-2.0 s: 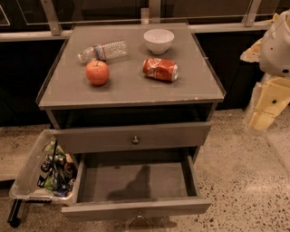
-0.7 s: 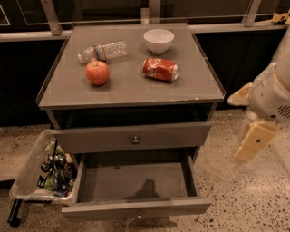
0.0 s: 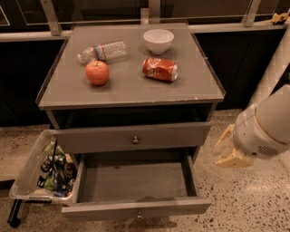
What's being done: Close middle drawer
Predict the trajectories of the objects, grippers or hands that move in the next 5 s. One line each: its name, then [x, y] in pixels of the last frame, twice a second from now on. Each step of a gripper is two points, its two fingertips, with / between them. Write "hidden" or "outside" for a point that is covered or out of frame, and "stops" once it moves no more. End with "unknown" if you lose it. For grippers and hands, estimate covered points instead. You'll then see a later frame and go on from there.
robot gripper: [213, 152]/[215, 163] [212, 154]/[213, 162] [197, 160]/[198, 167] [182, 166]/[182, 171] [180, 166]/[181, 171] [180, 169]/[181, 174] [181, 177]/[181, 182] [179, 183]/[179, 187] [176, 192]/[176, 196] [175, 196]/[175, 200] [175, 200]/[175, 204]

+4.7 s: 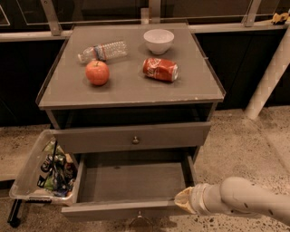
gray wooden drawer with metal knob: [136, 184] [136, 184] [136, 184] [136, 184] [136, 183] [136, 182] [136, 182] [136, 179] [136, 171] [135, 164] [135, 162]
robot gripper: [175, 198]/[175, 202] [175, 202]/[175, 205] [175, 205]/[175, 209] [172, 209]/[172, 213] [169, 210]/[169, 214] [168, 210]/[168, 214] [168, 210]/[168, 214] [169, 203]/[165, 222] [166, 193]/[163, 212] [165, 184]/[162, 202] [166, 179]/[164, 191]

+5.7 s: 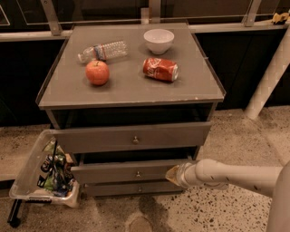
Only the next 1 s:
robot gripper: [166, 173]/[166, 177] [168, 170]/[166, 182] [173, 163]/[164, 196]

